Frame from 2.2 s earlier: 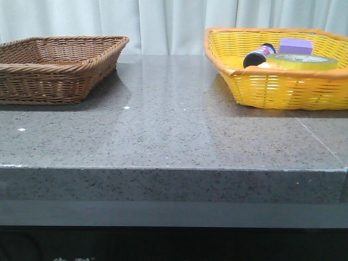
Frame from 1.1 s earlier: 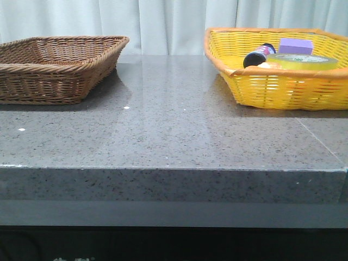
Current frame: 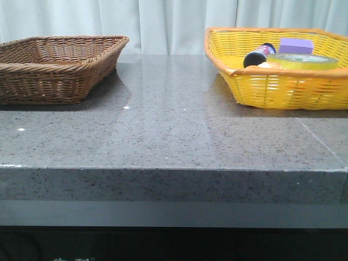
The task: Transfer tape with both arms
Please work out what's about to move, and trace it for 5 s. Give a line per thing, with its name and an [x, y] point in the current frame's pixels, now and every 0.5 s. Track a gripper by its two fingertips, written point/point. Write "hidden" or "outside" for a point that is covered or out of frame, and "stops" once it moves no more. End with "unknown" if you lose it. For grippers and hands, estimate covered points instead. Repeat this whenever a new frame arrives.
yellow tape roll: [302, 72] [302, 72] [302, 72] [302, 72] [303, 72] [256, 69] [199, 65] [142, 62] [136, 106] [135, 114] [135, 114]
robot's right gripper: outside outside outside [318, 23]/outside [316, 61]/[336, 65] [324, 49]/[337, 51] outside [164, 26]/[178, 27] [156, 83]/[172, 82] [163, 2]/[182, 4] outside

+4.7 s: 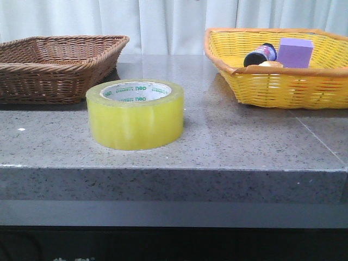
yellow tape roll: [135, 114] [135, 114] [135, 114] [135, 114] [135, 114] [137, 116] [123, 107] [81, 77] [39, 46] [43, 66] [43, 66]
robot's left gripper: outside outside outside outside [28, 75]/[76, 65] [90, 106]/[134, 98] [108, 100]/[119, 98] outside [10, 35]/[20, 34] [4, 35]/[30, 33] outside

